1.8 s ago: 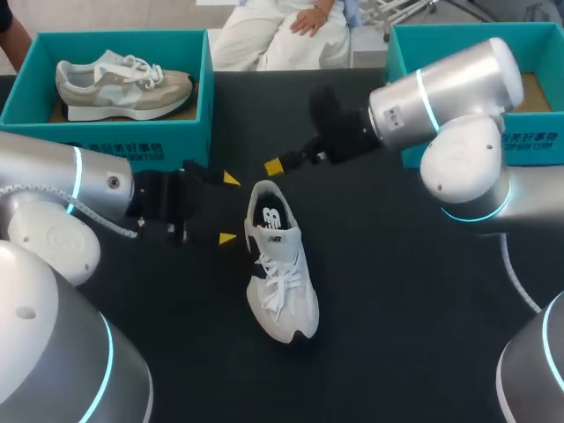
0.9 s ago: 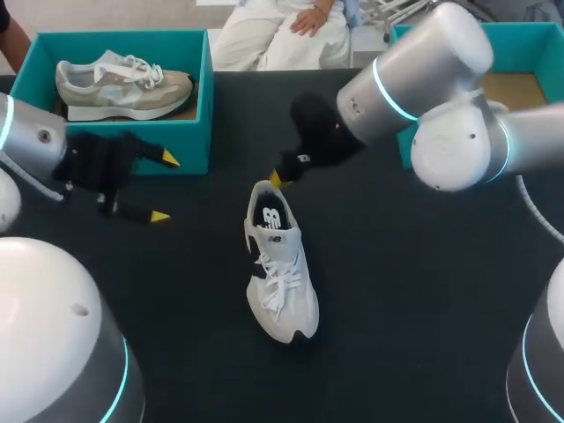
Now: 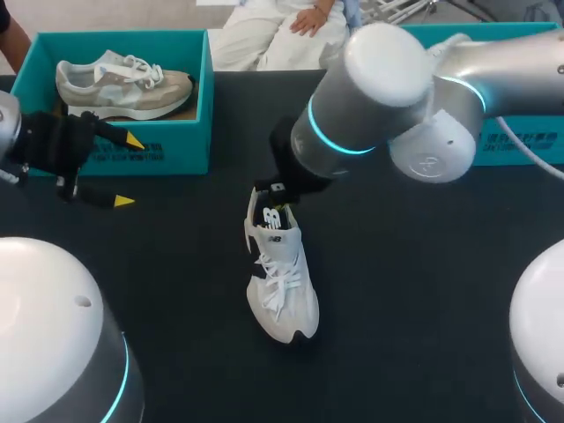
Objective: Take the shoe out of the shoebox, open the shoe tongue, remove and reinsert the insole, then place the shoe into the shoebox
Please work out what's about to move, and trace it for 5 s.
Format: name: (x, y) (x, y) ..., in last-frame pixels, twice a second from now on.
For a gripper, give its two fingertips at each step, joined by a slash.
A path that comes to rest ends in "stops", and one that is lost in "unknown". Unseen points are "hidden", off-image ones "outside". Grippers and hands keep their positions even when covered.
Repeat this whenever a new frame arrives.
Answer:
robot's right gripper: (276, 209)/(276, 209) (275, 210)/(275, 210) (278, 228)/(278, 228) (285, 234)/(285, 234) (282, 246)/(282, 246) (283, 242)/(283, 242) (289, 233)/(289, 233) (289, 224)/(289, 224) (289, 223)/(289, 223) (291, 232)/(291, 232) (280, 229)/(280, 229)

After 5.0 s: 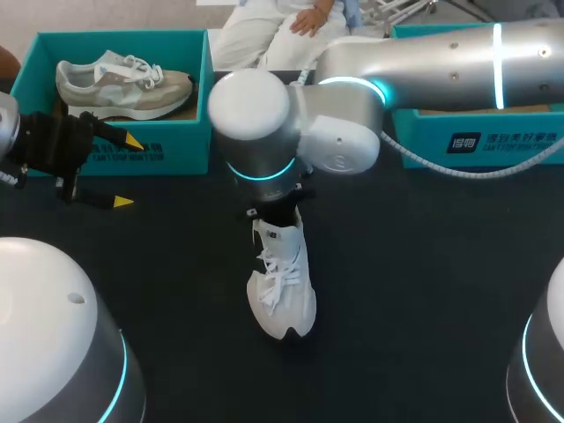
robot's right gripper: (280, 229)/(280, 229) (276, 228)/(276, 228) (269, 228)/(269, 228) (280, 218)/(280, 218) (290, 224)/(290, 224) (293, 232)/(293, 232) (286, 231)/(286, 231) (291, 223)/(291, 223) (284, 218)/(284, 218) (282, 227)/(282, 227) (285, 242)/(285, 242)

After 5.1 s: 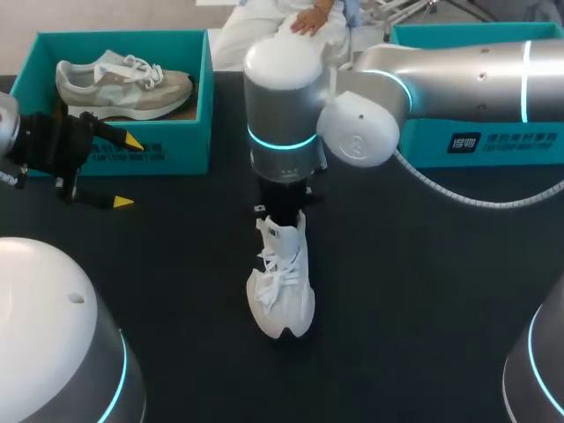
robot's right gripper: (283, 243)/(283, 243) (274, 240)/(274, 240) (269, 248)/(292, 246) (251, 248)/(297, 244) (246, 238)/(294, 233) (246, 244)/(298, 242) (265, 255)/(284, 255) (271, 243)/(287, 242) (275, 233)/(289, 231) (276, 223)/(289, 221) (270, 215)/(291, 208)

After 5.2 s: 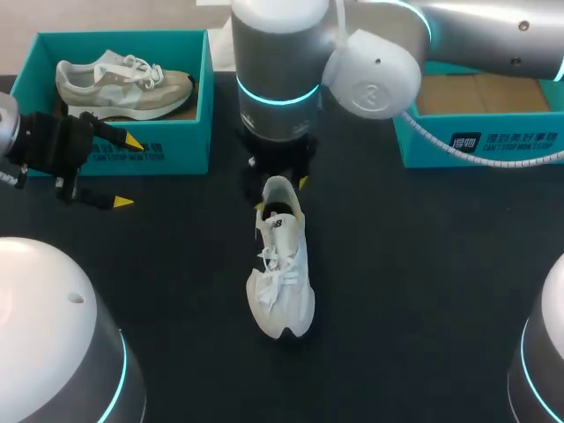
white sneaker with black logo: (281, 261) (281, 261) (281, 261) (281, 262) (288, 259) (308, 200) (329, 166) (334, 158) (429, 125) (486, 96) (526, 74)
black insole: (281, 260) (281, 260) (281, 260) (281, 261) (287, 257) (306, 198) (327, 164) (332, 156) (427, 123) (483, 93) (524, 71)
robot's right gripper: (262, 210)/(293, 191) (267, 209)/(293, 173) (278, 211)/(281, 171) (284, 209)/(283, 194) (285, 201)/(285, 195) (290, 138)/(290, 132) (309, 89)/(308, 82) (310, 88)/(309, 82) (391, 62)/(389, 56) (470, 30)/(467, 25) (476, 28)/(474, 22)

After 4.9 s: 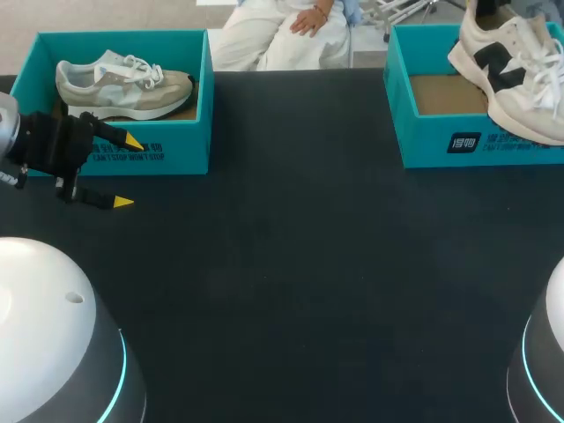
white sneaker with black logo: (519, 75) (555, 69) (562, 65) (558, 67) (534, 60) (515, 49) (510, 39) (509, 43) (507, 54) (502, 69) (500, 83)
black insole: (516, 72) (553, 67) hidden hidden hidden hidden hidden hidden hidden hidden hidden
robot's right gripper: (476, 27)/(473, 22) (520, 29)/(517, 24) outside outside outside outside outside outside outside outside outside

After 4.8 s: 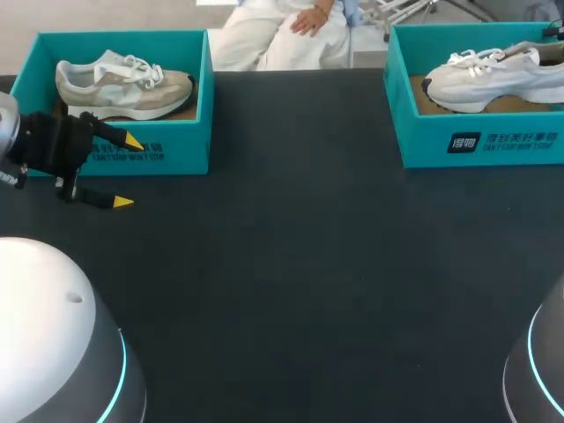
white sneaker with black logo: (501, 78) (499, 91) (497, 105) (495, 116) stops
robot's left gripper: (139, 157)/(131, 204) (139, 157)/(131, 204) (139, 157)/(131, 204) (139, 157)/(131, 204) (139, 157)/(131, 204) (139, 157)/(131, 204) (139, 157)/(131, 204) (131, 142)/(124, 189) (100, 107)/(86, 152) (94, 104)/(61, 139) (96, 107)/(54, 129)
robot's right gripper: outside outside outside (560, 120)/outside (555, 129)/outside (555, 118)/outside (554, 96)/outside (546, 93)/outside stops

